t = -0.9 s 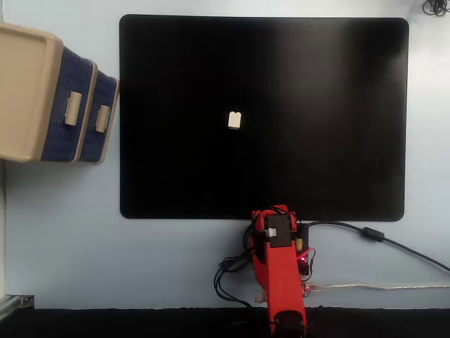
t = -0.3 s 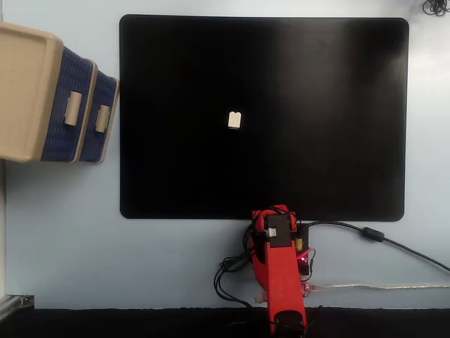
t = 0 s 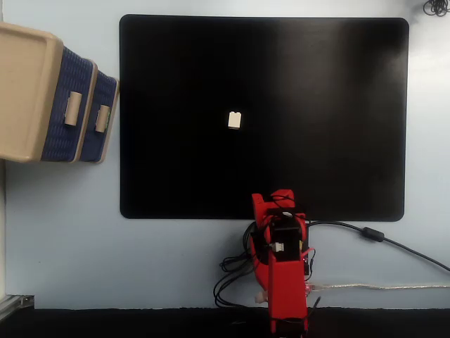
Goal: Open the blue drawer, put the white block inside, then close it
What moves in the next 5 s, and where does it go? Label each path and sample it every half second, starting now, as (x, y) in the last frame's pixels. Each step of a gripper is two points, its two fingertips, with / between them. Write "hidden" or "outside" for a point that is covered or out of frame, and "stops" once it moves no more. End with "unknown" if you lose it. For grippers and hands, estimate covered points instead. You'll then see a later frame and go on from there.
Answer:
blue drawer with beige handle: (72, 110) (72, 110) (72, 110) (72, 110) (72, 110) (72, 110) (91, 115) (117, 122) stops
red robot gripper: (259, 199)/(274, 198) (184, 207)/(212, 200) (156, 175)/(175, 177) (131, 135)/(147, 141) (108, 113)/(122, 122) (96, 108)/(107, 117) (118, 111)/(125, 120) (146, 137)/(155, 142) (185, 151)/(210, 160) (207, 130)/(229, 133) (222, 119)/(241, 117)

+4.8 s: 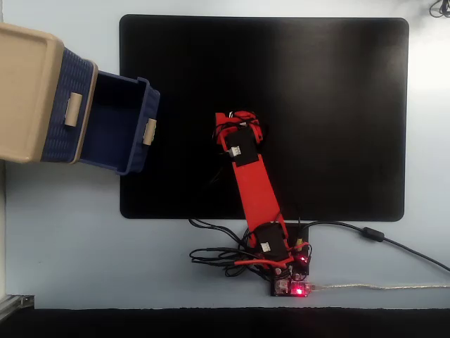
blue drawer with beige handle: (117, 122) (117, 122) (117, 122) (117, 122) (117, 122) (117, 122) (117, 122) (112, 120) (94, 115) (72, 110) (72, 110)
white block: (235, 120) hidden hidden (243, 117) (159, 117) (116, 119) (101, 125) (88, 127) (85, 126) hidden hidden
red robot gripper: (221, 118)/(240, 116) (225, 121)/(241, 118) (231, 123)/(245, 120) (235, 117)/(249, 115) (148, 111)/(164, 113) (101, 113)/(122, 119) (135, 122)/(156, 126) (148, 124)/(165, 126) (122, 119)/(138, 123) (140, 115)/(160, 118) (220, 135)/(237, 134)

